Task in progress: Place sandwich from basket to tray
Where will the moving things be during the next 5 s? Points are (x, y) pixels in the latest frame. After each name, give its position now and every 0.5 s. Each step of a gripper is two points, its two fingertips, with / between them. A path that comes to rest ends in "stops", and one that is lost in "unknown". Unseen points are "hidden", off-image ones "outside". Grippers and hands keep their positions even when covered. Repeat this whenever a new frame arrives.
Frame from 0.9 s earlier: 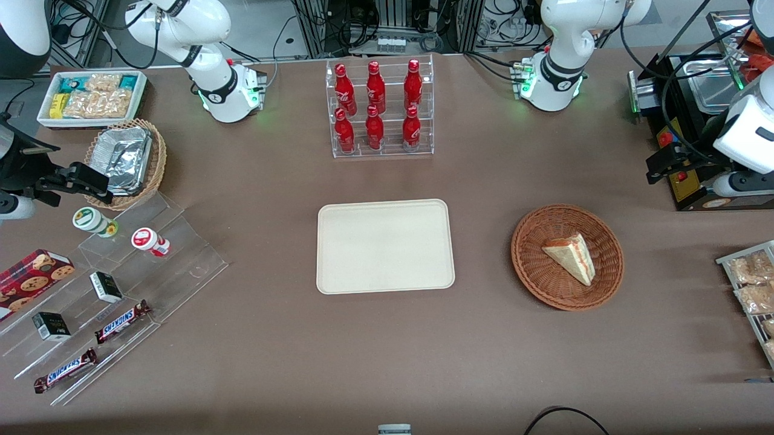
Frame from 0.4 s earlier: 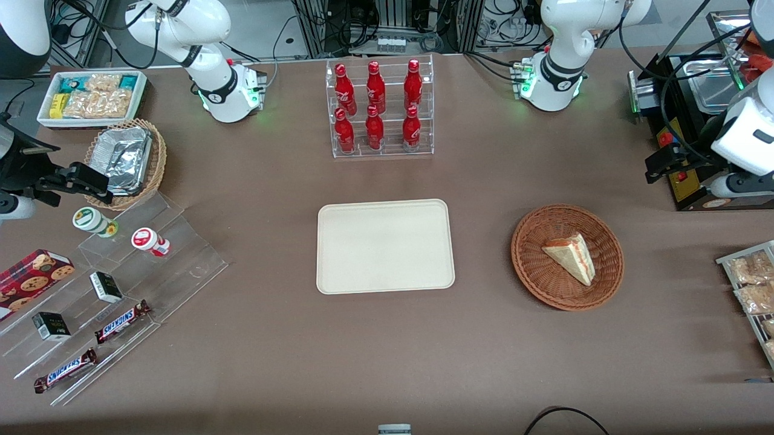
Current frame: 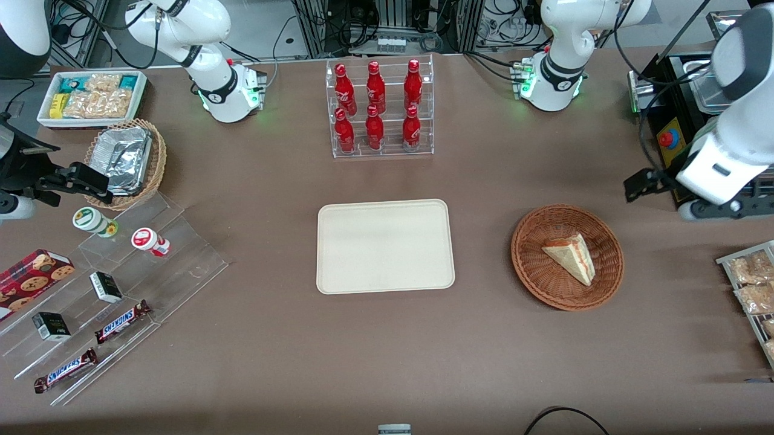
triangular sandwich: (572, 257) (572, 257) (572, 257) (572, 257) (573, 257) (574, 257) (574, 256) (550, 259) (508, 261) (441, 257) (407, 250)
gripper: (631, 197)/(678, 193) (602, 235)/(636, 219) (580, 247)/(607, 229) (571, 256)/(597, 237) (564, 258)/(589, 240) (562, 259)/(580, 246) (573, 250)/(578, 246) (571, 251)/(578, 247) (499, 249)/(505, 247) (435, 238)/(441, 237) (404, 230)/(411, 230)

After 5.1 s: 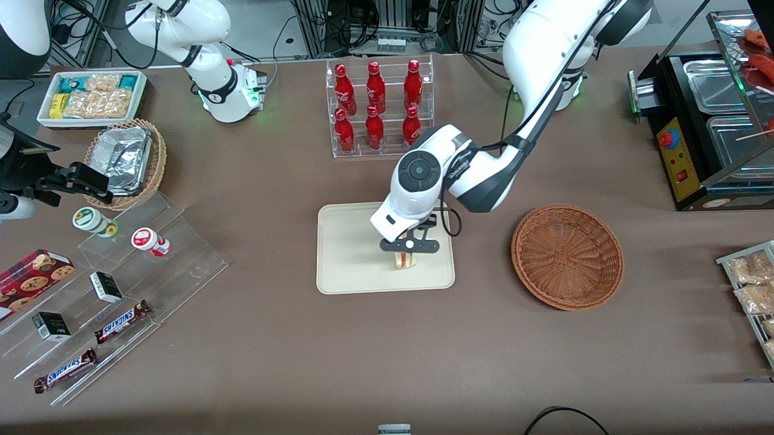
triangular sandwich: (404, 249) (393, 251) (388, 250) stops
gripper: (402, 230)/(409, 230) (391, 236)/(397, 237) (387, 238)/(393, 238) (379, 239)/(394, 240) (368, 240)/(400, 242) (376, 239)/(413, 237) (440, 236)/(481, 227) (509, 225)/(556, 217) (591, 199)/(643, 196) (632, 164)/(685, 165) (637, 168)/(690, 169)

